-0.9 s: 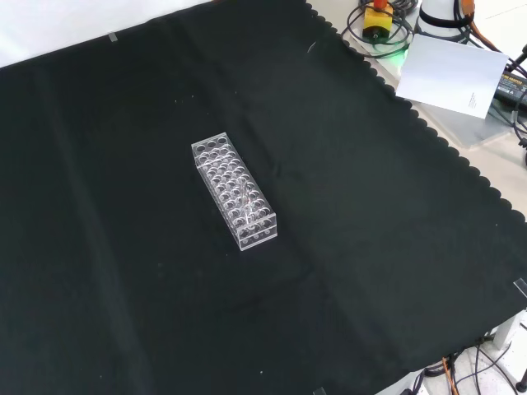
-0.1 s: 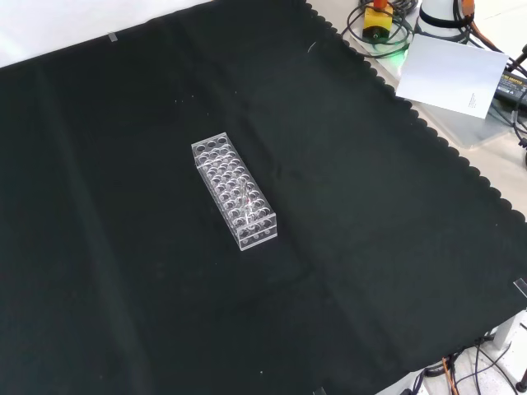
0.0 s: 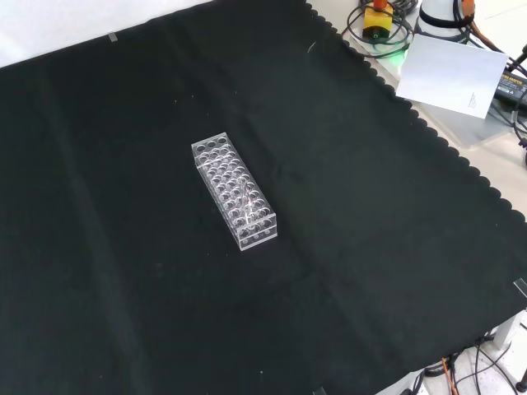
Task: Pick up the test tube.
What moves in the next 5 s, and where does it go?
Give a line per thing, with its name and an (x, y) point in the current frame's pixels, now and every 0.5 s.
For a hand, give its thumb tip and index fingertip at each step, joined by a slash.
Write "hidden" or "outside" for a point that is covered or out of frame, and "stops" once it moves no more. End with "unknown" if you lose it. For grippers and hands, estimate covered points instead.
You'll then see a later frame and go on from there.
white robot hand: outside outside (275, 47)/(205, 45) (265, 78)/(201, 84) (257, 122)/(197, 136) (254, 155)/(198, 175) (266, 163)/(215, 185) (274, 174)/(226, 197) (268, 179)/(228, 200) (264, 185)/(230, 202) (267, 191)/(234, 205)

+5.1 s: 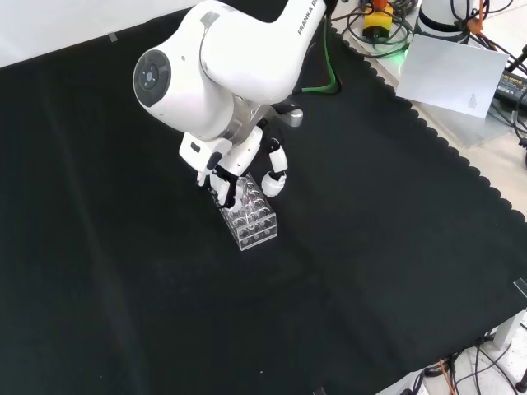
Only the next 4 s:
clear glass test tube: (247, 204) (247, 204) (247, 204) (249, 204) (254, 203) (250, 202) (249, 198) (245, 186) (236, 170)
white robot hand: (269, 192)/(236, 207) (263, 183)/(231, 198) (266, 183)/(235, 198) (269, 188)/(240, 199) (263, 188)/(247, 195) (257, 187)/(242, 192) (256, 184)/(242, 189) (250, 171)/(237, 175) (245, 154)/(231, 157)

